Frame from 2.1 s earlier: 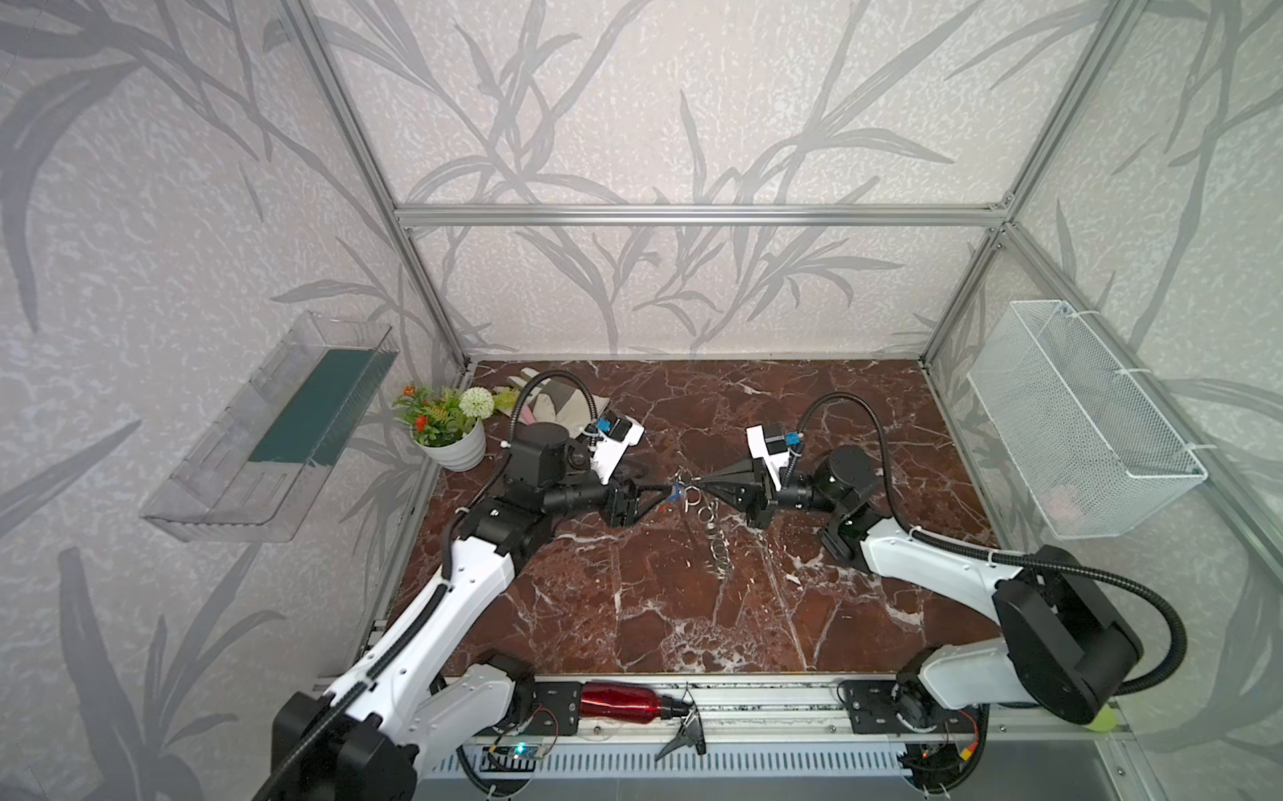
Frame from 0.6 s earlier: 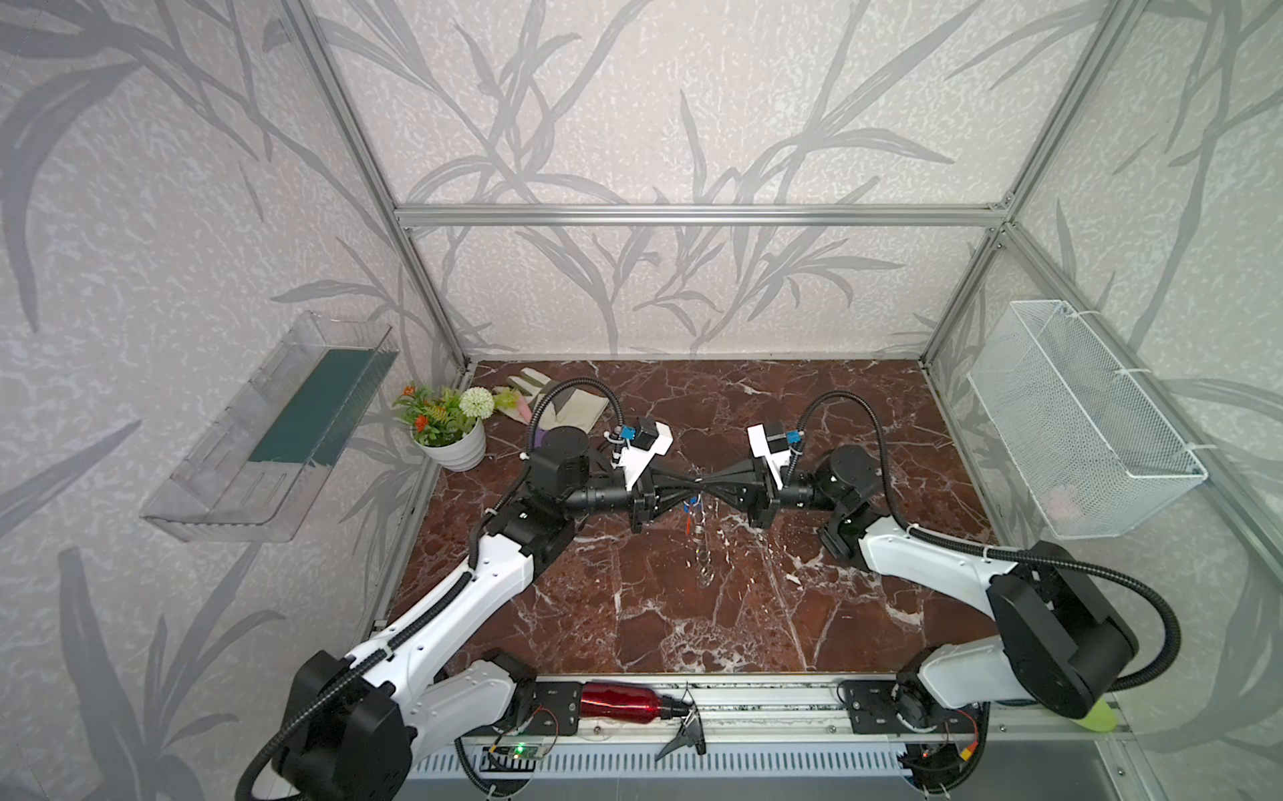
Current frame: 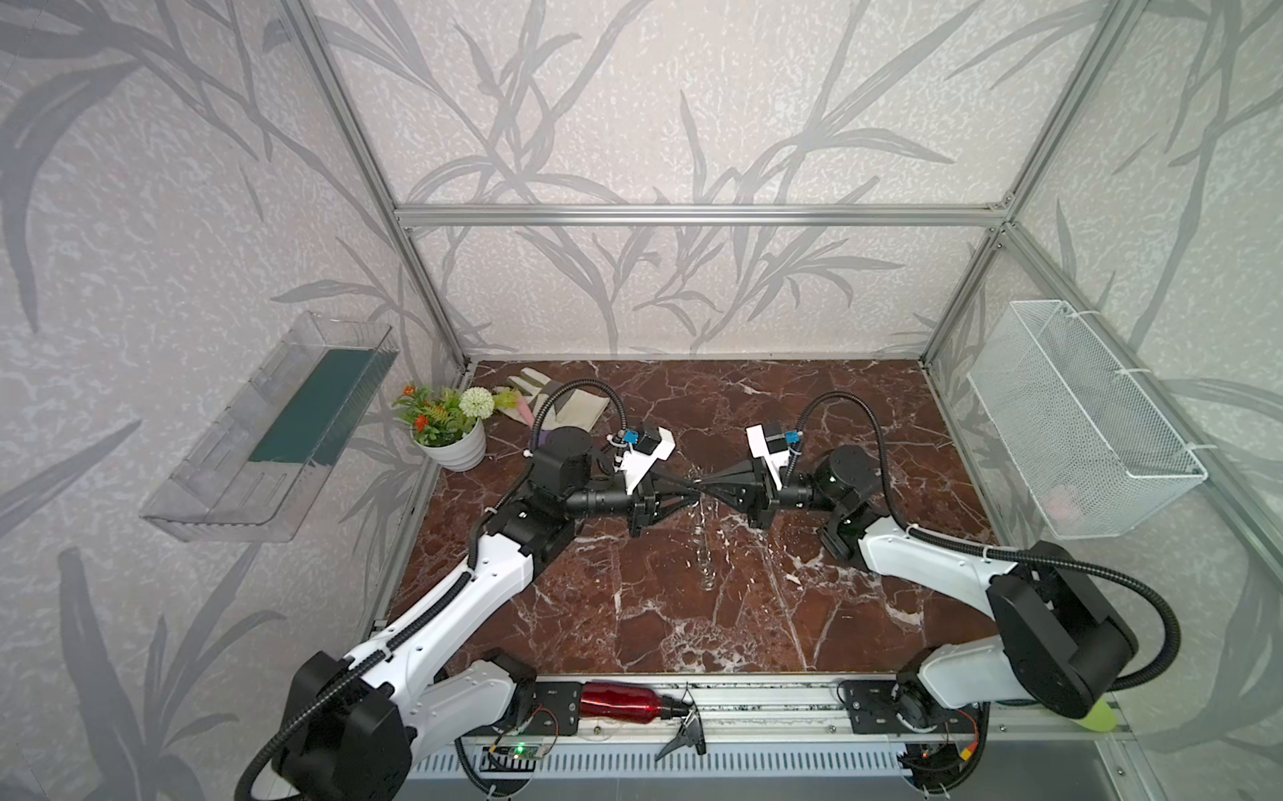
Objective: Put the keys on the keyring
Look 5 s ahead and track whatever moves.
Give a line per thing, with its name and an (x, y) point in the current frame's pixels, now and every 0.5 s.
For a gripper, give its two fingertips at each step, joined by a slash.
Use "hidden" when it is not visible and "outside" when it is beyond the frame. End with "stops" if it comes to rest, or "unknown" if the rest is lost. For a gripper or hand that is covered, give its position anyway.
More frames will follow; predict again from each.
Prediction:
left gripper: (700, 489)/(698, 495) (698, 489)/(696, 495) (698, 488)/(696, 494) (699, 487)/(696, 493) (700, 487)/(696, 493) (700, 487)/(696, 493) (698, 487)/(694, 493) (695, 481)/(691, 487) (676, 473)/(672, 479) (687, 484)/(687, 490) (691, 483)/(691, 488)

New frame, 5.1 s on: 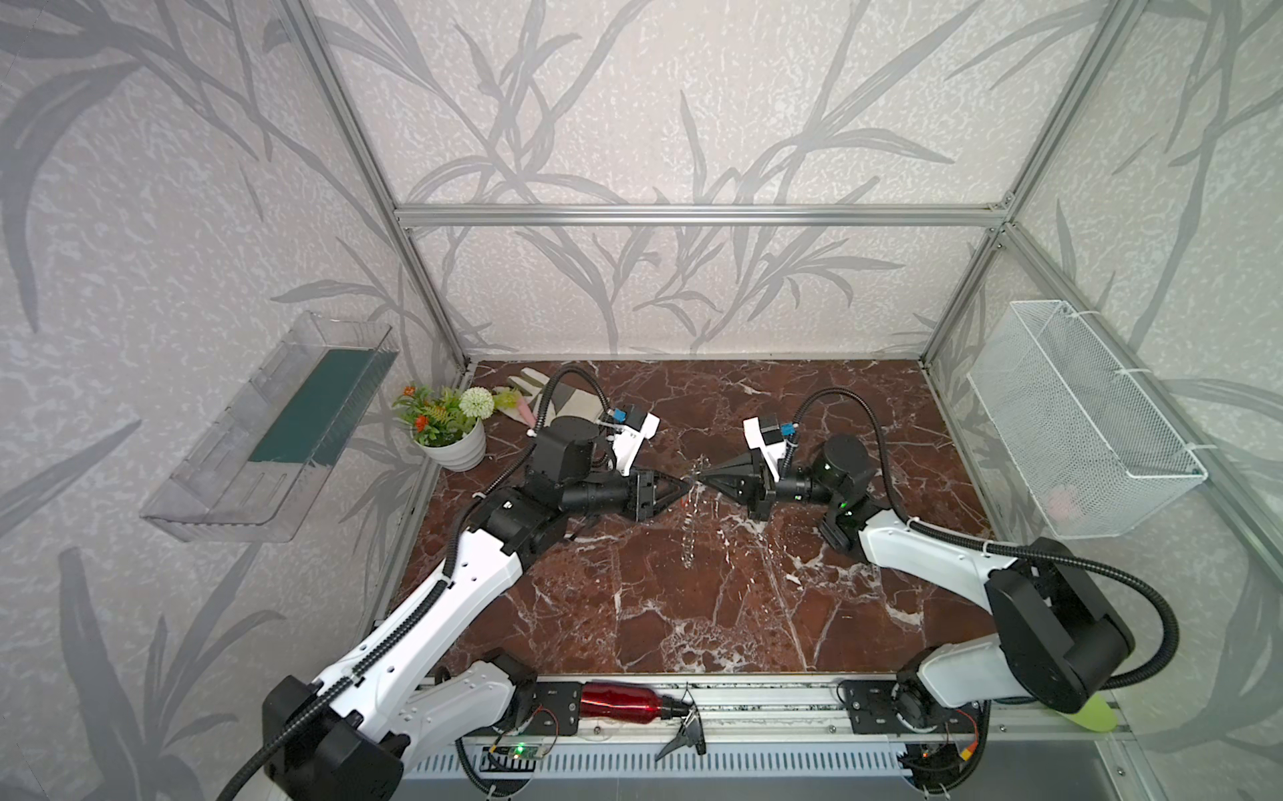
large metal keyring plate: (694, 519) (692, 517) (708, 514) (718, 503) (720, 499) (692, 521) (703, 518) stops
key with red tag: hidden hidden hidden hidden (714, 481) (688, 491) (689, 494) stops
left gripper: (692, 483)/(692, 487) (690, 481)/(690, 487) (698, 480)/(698, 484) (702, 471)/(702, 477) (704, 467)/(704, 473) (662, 459)/(658, 469) (683, 467)/(680, 477) (695, 474)/(693, 483) stops

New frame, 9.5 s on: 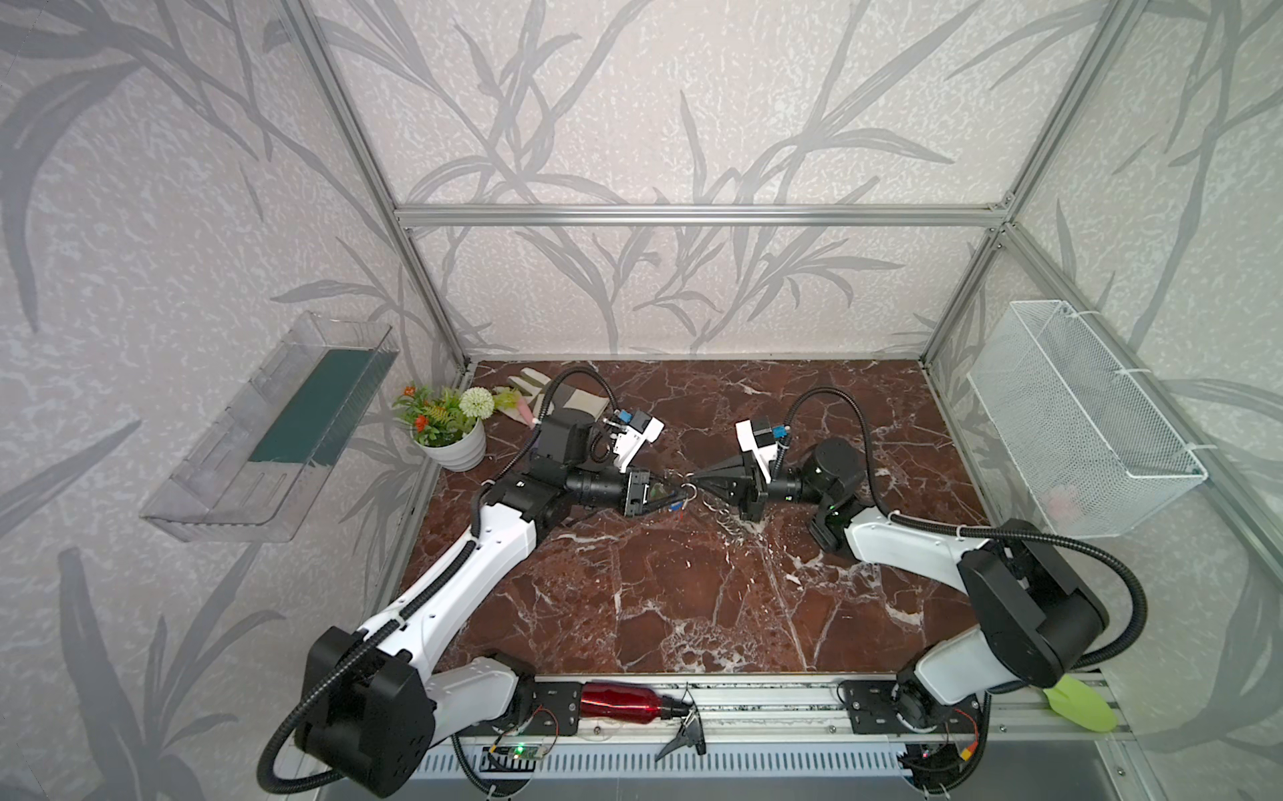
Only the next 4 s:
large metal keyring plate: (718, 513) (699, 519) (689, 524) (692, 529) (684, 515) stops
key with red tag: (682, 501) (675, 494) (678, 496) (686, 503) (700, 491) stops
left gripper: (682, 491)/(680, 499) (672, 477)/(670, 485) (671, 476)/(669, 484) (660, 469)/(658, 477) (641, 461)/(635, 483) (565, 455)/(577, 481) (557, 467)/(565, 489) stops
right gripper: (688, 475)/(688, 481) (684, 476)/(684, 482) (685, 478)/(685, 484) (692, 483)/(692, 489) (708, 477)/(704, 497) (764, 437)/(776, 471) (801, 470)/(805, 497) (821, 487)/(819, 509) (814, 479)/(814, 503)

